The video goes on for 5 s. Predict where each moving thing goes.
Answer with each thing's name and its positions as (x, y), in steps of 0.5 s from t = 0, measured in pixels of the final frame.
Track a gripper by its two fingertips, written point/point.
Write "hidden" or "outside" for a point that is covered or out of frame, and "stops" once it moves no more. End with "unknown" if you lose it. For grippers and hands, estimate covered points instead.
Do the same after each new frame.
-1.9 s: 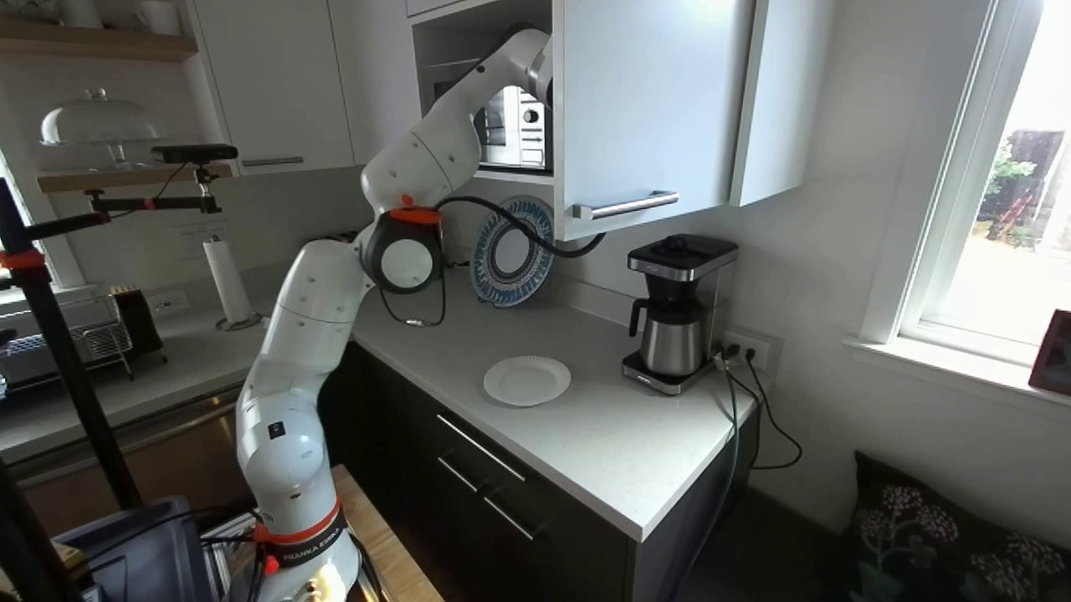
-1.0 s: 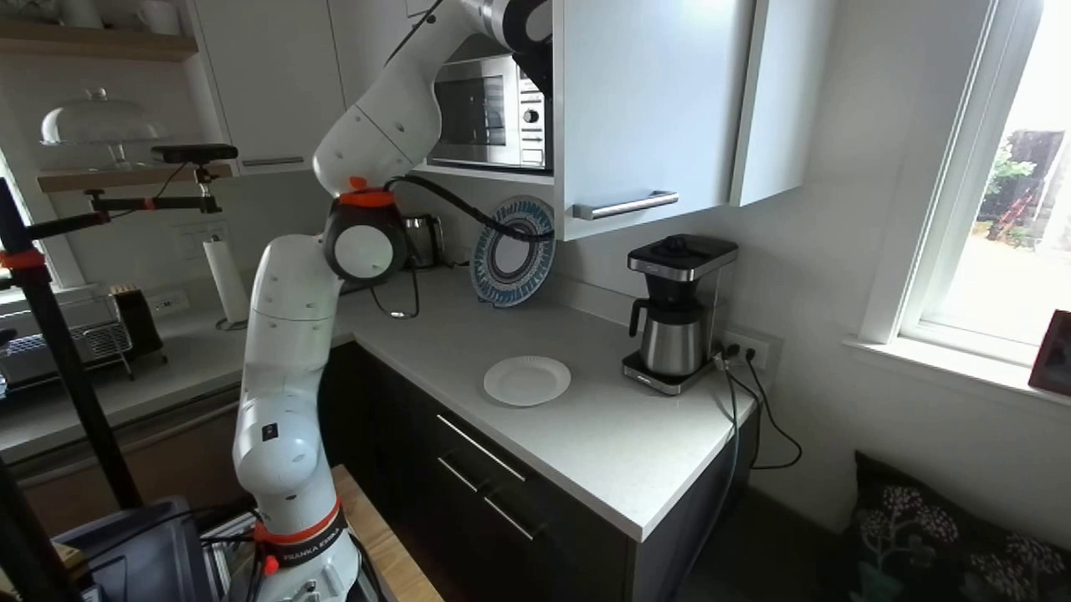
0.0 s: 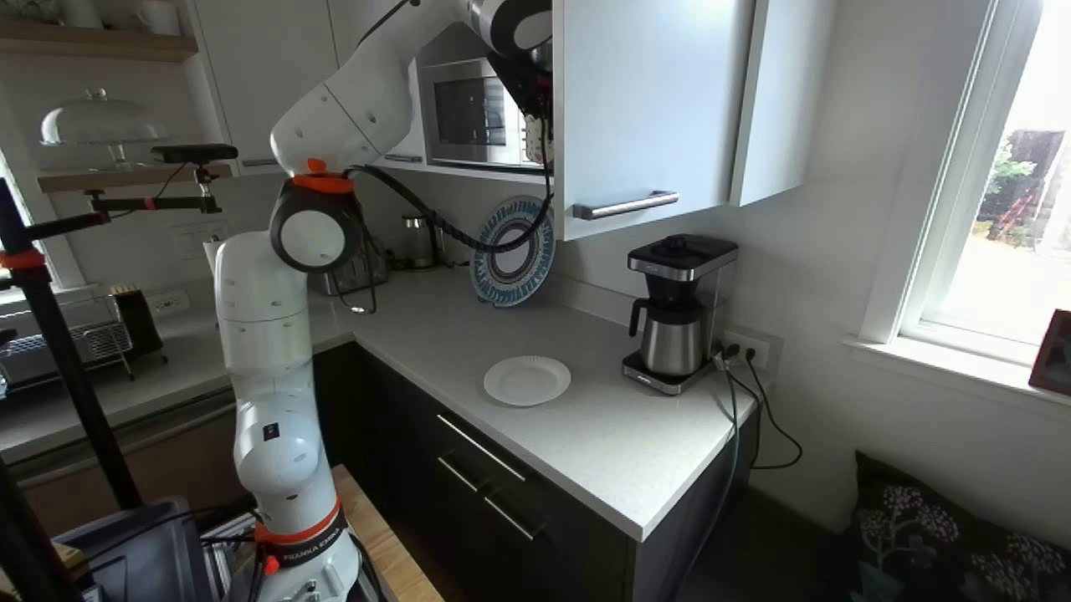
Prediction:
patterned paper cup: (539, 137) (527, 156) (516, 174) (509, 200) (511, 245) (507, 274) (507, 299) (510, 341) (516, 362) (520, 365) (523, 368)
gripper: (554, 141)/(554, 141) (529, 177)/(528, 176) (524, 179)/(523, 179) (523, 206)/(523, 206) (537, 253)/(537, 253) (522, 277)/(522, 277) (523, 302)/(523, 301) (524, 343)/(524, 343) (532, 365)/(531, 365) (537, 367)/(533, 365) (546, 351)/(527, 340)

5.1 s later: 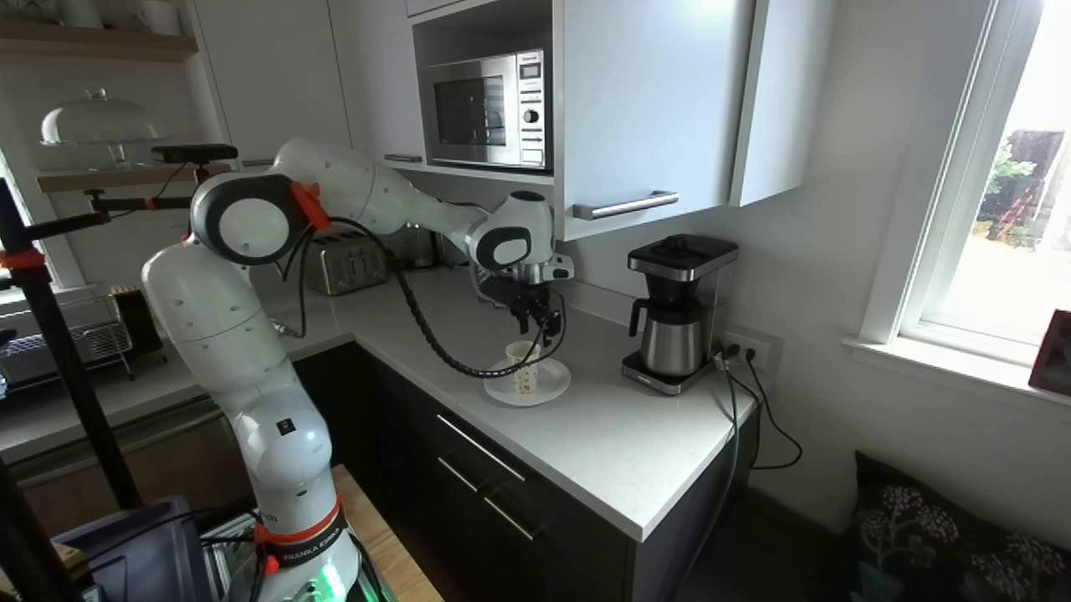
gripper: (547, 347)/(526, 336) (537, 321)/(514, 310) (517, 300)/(500, 292) (517, 286)/(500, 282) (495, 235)/(484, 246) (505, 175)/(493, 208) (557, 151)/(534, 186) (547, 146)/(523, 178) (524, 139)/(506, 179) (531, 132)/(514, 173) (556, 121)/(536, 160)

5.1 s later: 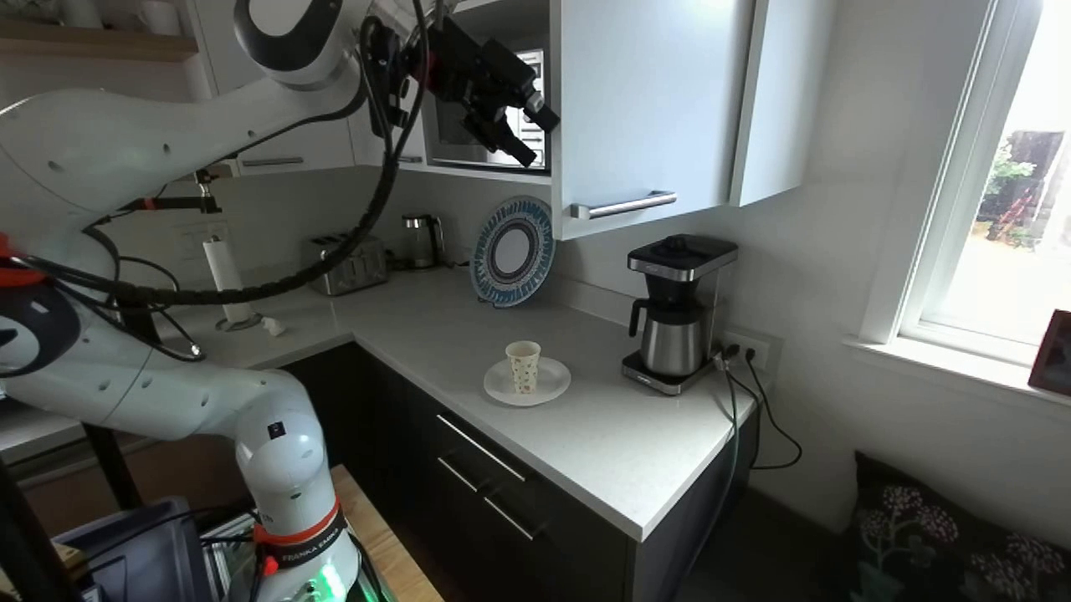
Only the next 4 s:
white cabinet door with metal handle: (648, 104) (648, 104) (648, 104) (639, 101) (630, 99) (625, 96) (635, 94) (650, 90) (654, 90)
gripper: (558, 128)/(536, 162) (560, 133)/(534, 156) (576, 127)/(547, 151) (571, 131)/(539, 147) (539, 130)/(509, 136) (543, 138)/(511, 138) (531, 119)/(496, 117) (527, 100)/(493, 105) (527, 100)/(493, 107)

